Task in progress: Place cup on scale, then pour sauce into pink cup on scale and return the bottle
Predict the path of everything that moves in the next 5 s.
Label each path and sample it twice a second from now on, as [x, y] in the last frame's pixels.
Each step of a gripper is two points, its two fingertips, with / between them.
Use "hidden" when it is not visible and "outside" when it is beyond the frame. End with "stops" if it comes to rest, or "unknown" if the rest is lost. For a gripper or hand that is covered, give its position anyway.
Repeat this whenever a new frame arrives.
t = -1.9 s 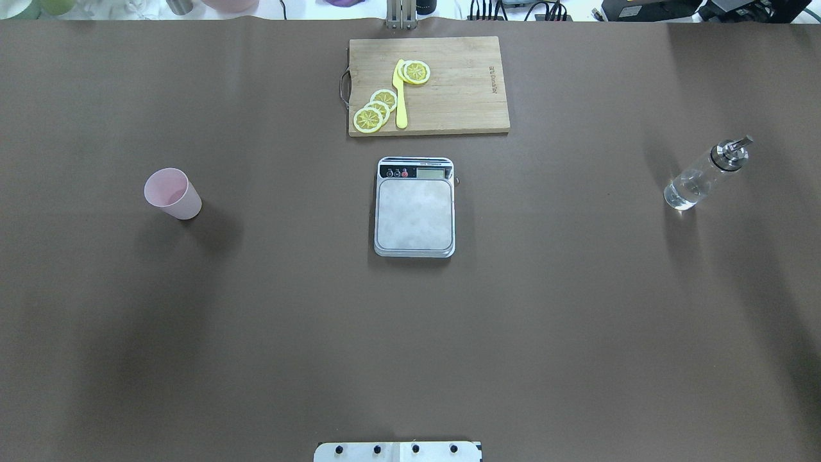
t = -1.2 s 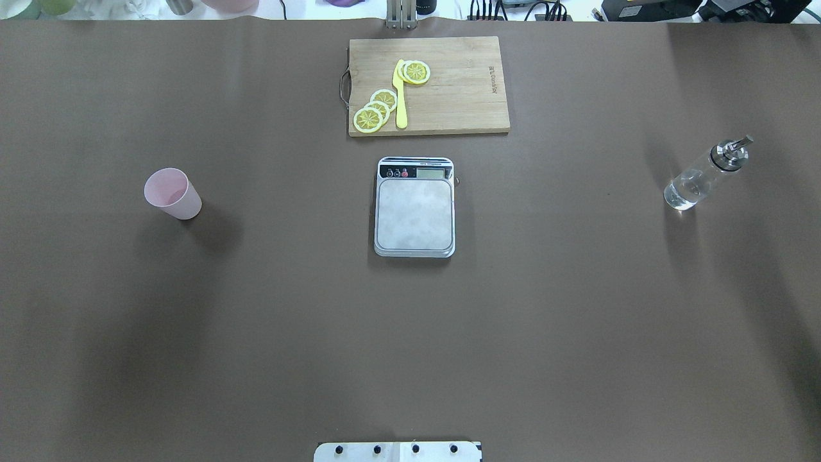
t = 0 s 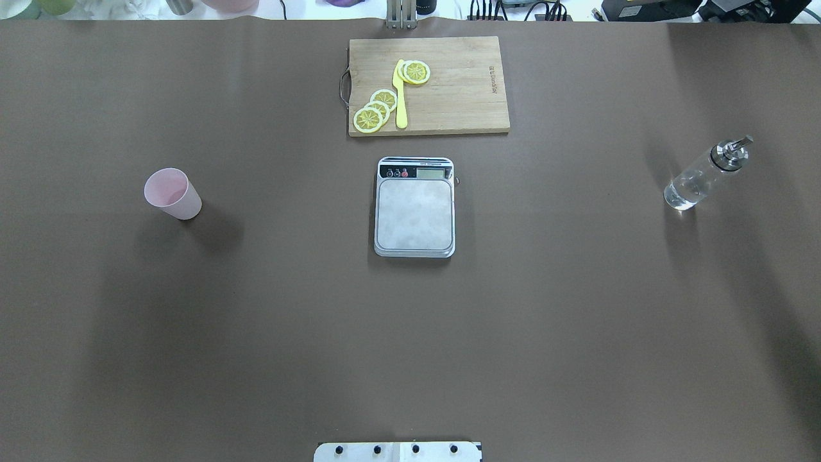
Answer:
pink plastic cup: [172, 194] [172, 194] [172, 194] [172, 194] [172, 194] [172, 194] [172, 195] [183, 191] [236, 174] [289, 157] [339, 163]
robot's left gripper: outside outside outside outside/[26, 143] [52, 159]/[96, 163] [101, 177]/[145, 179] [137, 187]/[160, 189] [151, 188]/[152, 188] [186, 164]/[187, 164] [259, 148]/[261, 148] [319, 156]/[320, 156]

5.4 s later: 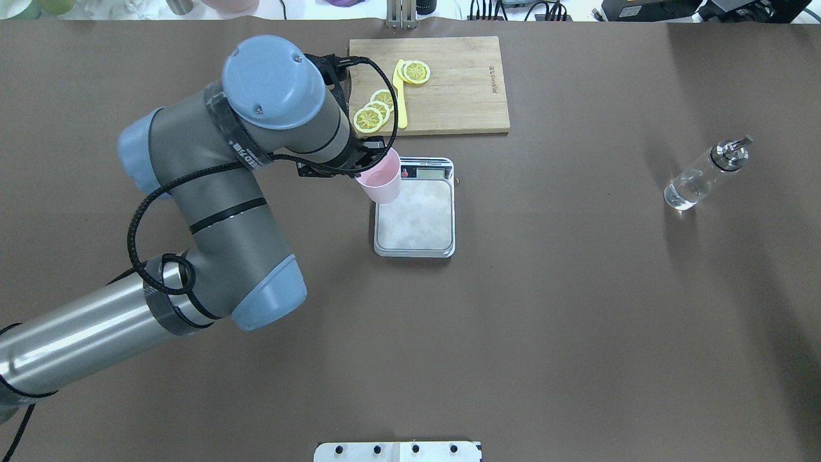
pink plastic cup: [380, 175] [396, 182] [408, 189] [410, 196] stops
robot's left gripper: [356, 171]/[357, 170] [382, 179]/[383, 178] [386, 185]/[388, 184] [390, 193]/[391, 193] [392, 194]/[393, 194] [392, 195]/[393, 194] [392, 194]/[393, 194] [392, 196]/[395, 196] [383, 197]/[405, 194] [348, 176]/[401, 176] [210, 136]/[264, 150]
robot's right gripper: outside outside outside outside outside outside outside outside outside outside [818, 204]/outside

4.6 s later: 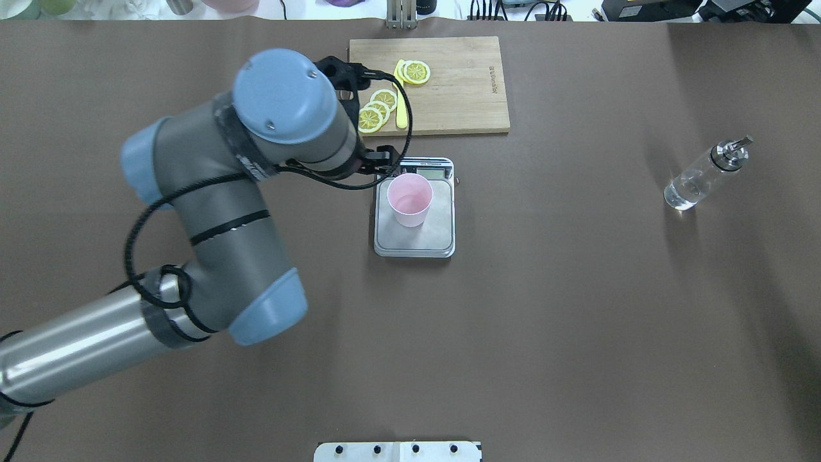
robot's left gripper: [324, 169]/[379, 171] [169, 126]/[223, 143] outside/[10, 118] outside outside outside stops
robot's right gripper: outside [806, 205]/outside [768, 214]/[818, 214] [731, 216]/[780, 212] [709, 217]/[757, 212] [688, 219]/[733, 212] [674, 206]/[718, 200] [671, 200]/[715, 192] [663, 194]/[707, 187] [667, 190]/[705, 184] [671, 185]/[702, 180]

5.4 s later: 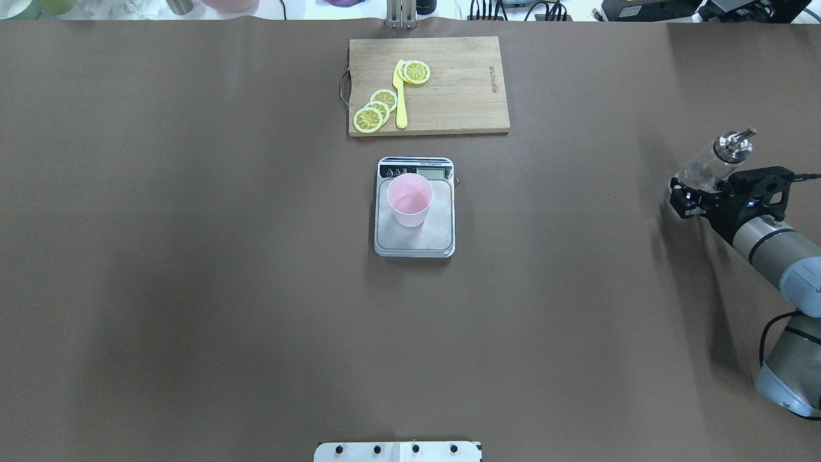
clear glass bottle with metal spout: [709, 168] [707, 162] [687, 154] [640, 158] [573, 171] [533, 189] [520, 194] [518, 190] [517, 185] [516, 180] [517, 176]
robot's right gripper: [673, 180]/[705, 176] [671, 174]/[703, 170] [656, 168]/[690, 164] [619, 175]/[656, 169] [559, 189]/[596, 179] [532, 207]/[566, 193] [537, 210]/[567, 193] [537, 206]/[563, 189] [531, 195]/[551, 177] [544, 189]/[560, 169] [552, 183]/[565, 162]

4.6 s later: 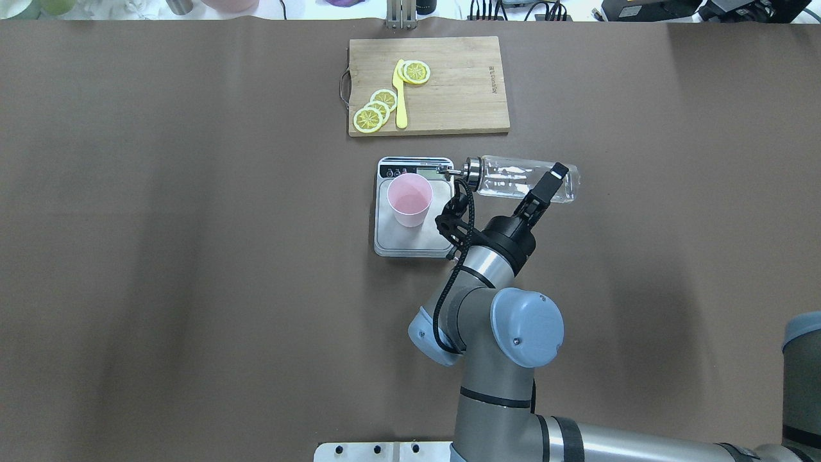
clear glass bottle with metal spout: [516, 178] [517, 175] [512, 175] [506, 176] [502, 177] [504, 175] [506, 171] [510, 166] [527, 156] [552, 142] [565, 137]
robot's right gripper: [547, 188]/[562, 167] [552, 182]/[564, 161] [547, 179]/[555, 157] [544, 181]/[551, 159] [542, 184]/[549, 162] [541, 183]/[551, 163] [541, 181]/[553, 162] [542, 176]/[559, 158] [546, 173]/[570, 157] [564, 164]/[599, 149] [557, 166]/[594, 156]

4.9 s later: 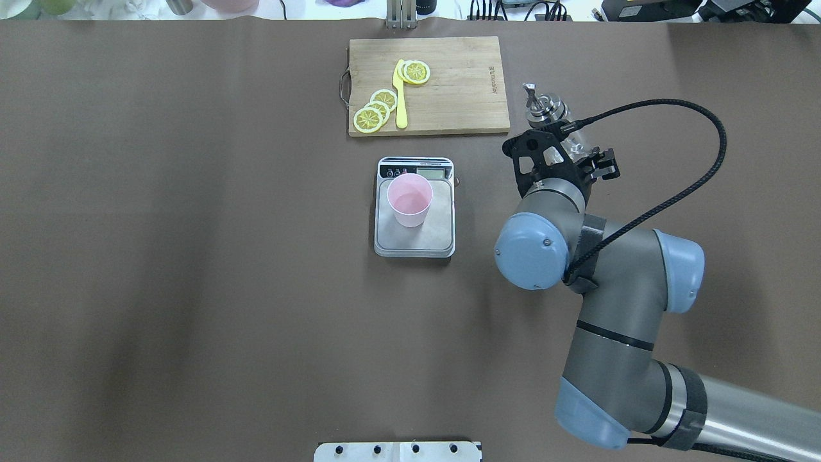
clear glass bottle with metal spout: [562, 135] [577, 144] [591, 154] [597, 166] [600, 174] [600, 178] [599, 179] [598, 181] stops
robot's right gripper: [558, 165]/[596, 153] [554, 171]/[592, 163] [560, 176]/[595, 171] [566, 184]/[598, 180] [571, 190]/[602, 186] [572, 193]/[603, 189] [572, 194]/[603, 190] [569, 194]/[601, 190] [563, 196]/[606, 191] [562, 196]/[607, 191] [563, 214]/[608, 207]

